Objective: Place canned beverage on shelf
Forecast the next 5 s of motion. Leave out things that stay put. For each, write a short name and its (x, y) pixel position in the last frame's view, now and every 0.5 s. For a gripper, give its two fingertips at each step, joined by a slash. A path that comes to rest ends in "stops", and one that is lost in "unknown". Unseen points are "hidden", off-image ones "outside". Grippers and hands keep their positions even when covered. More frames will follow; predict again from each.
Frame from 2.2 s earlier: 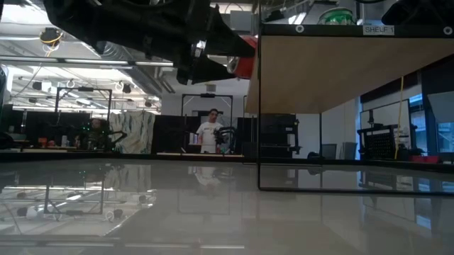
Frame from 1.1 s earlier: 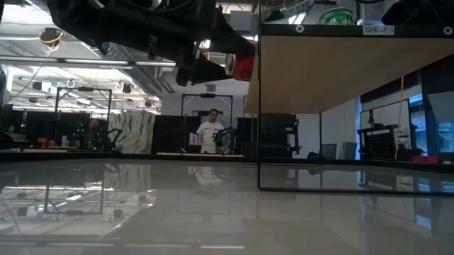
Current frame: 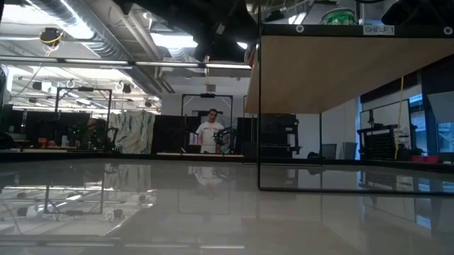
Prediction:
red soda can: (270, 57) (268, 48) (267, 39) (271, 21) (272, 18) (265, 25) (260, 29) (263, 26) (272, 15) stops
robot's left gripper: (256, 60)/(269, 47) (252, 53)/(265, 39) (250, 45)/(262, 30) (251, 22)/(262, 4) (252, 18)/outside (251, 26)/(257, 6) (245, 29)/(251, 10) (247, 24)/(252, 2) (250, 15)/outside stops
robot's right gripper: (382, 42)/(357, 70) (383, 42)/(357, 70) (382, 42)/(357, 70) (383, 42)/(357, 70) (383, 42)/(357, 70) (382, 42)/(357, 70) (383, 42)/(357, 70) (383, 42)/(357, 70) (400, 22)/(364, 59) (409, 4)/(368, 50) outside/(365, 11)

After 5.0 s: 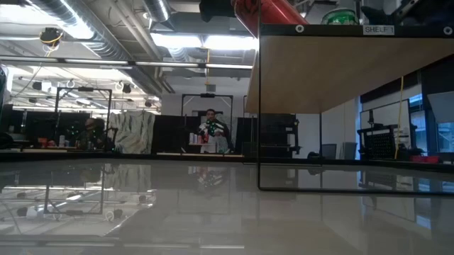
red soda can: (271, 14) (277, 7) (281, 4) (281, 8) (267, 19) (258, 33) (259, 36) (264, 38) stops
robot's left gripper: (250, 14)/outside (252, 10)/outside outside (258, 2)/outside (254, 17)/outside (248, 29)/(254, 12) (251, 34)/(257, 18) (257, 36)/(264, 20) (258, 34)/(266, 17) stops
robot's right gripper: outside/(365, 11) outside outside outside outside outside outside outside outside/(291, 11) outside/(272, 7) outside/(261, 18)

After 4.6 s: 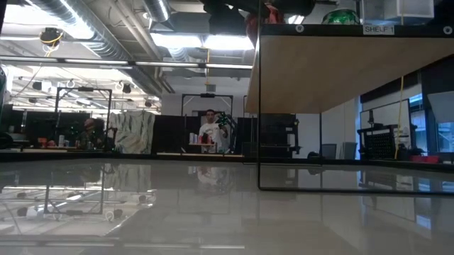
red soda can: (267, 37) (267, 37) (267, 38) (267, 38) (265, 42) (264, 44) (263, 44) (263, 45) (263, 45) (267, 45) (279, 44)
robot's left gripper: (259, 33)/(266, 16) (259, 31)/(267, 14) (259, 32)/(267, 14) (259, 32)/(267, 15) (259, 31)/(268, 15) (261, 31)/(271, 11) (258, 21)/outside (224, 29)/(229, 8) (226, 58)/(238, 44) (236, 59)/(250, 43) (244, 64)/(259, 48)
robot's right gripper: outside/(270, 12) outside/(262, 19) (265, 12)/(266, 29) (267, 15)/(268, 31) (269, 18)/(269, 34) stops

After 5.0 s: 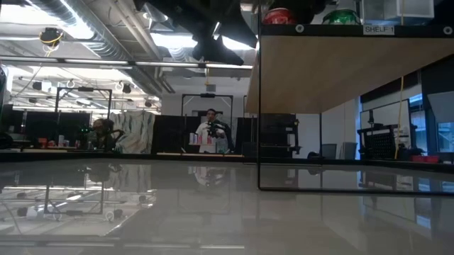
green Sprite can: hidden hidden hidden hidden hidden hidden hidden hidden hidden (7, 120) (34, 118)
robot's left gripper: (244, 64)/(259, 48) (239, 55)/(251, 35) (220, 33)/outside (94, 54)/(103, 18) outside/(19, 22) outside outside outside/(4, 76) outside outside/(15, 96) (34, 100)/(46, 100)
robot's right gripper: (271, 17)/(271, 32) outside/(278, 18) outside outside outside outside outside outside outside stops

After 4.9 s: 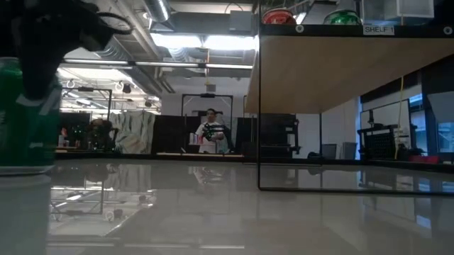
green Sprite can: (24, 117) (72, 121) (120, 125) (141, 125) (142, 124) (140, 126) stops
robot's left gripper: (11, 96)/(35, 98) (119, 108)/(113, 107) (148, 108)/(128, 109) (148, 107)/(129, 108) (152, 106)/(131, 105) (154, 106)/(132, 104) (156, 104)/(143, 99) (160, 91)/(165, 78) (149, 94)/(159, 82) (143, 107)/(153, 99) (143, 108)/(153, 99)

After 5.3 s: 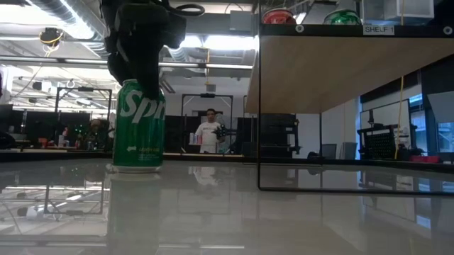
green Sprite can: (139, 127) (140, 127) (157, 107) (204, 35) hidden hidden hidden hidden hidden hidden hidden
robot's left gripper: (143, 108)/(153, 99) (140, 116)/(149, 109) (149, 110)/(154, 101) (191, 14)/outside outside outside outside outside outside outside outside

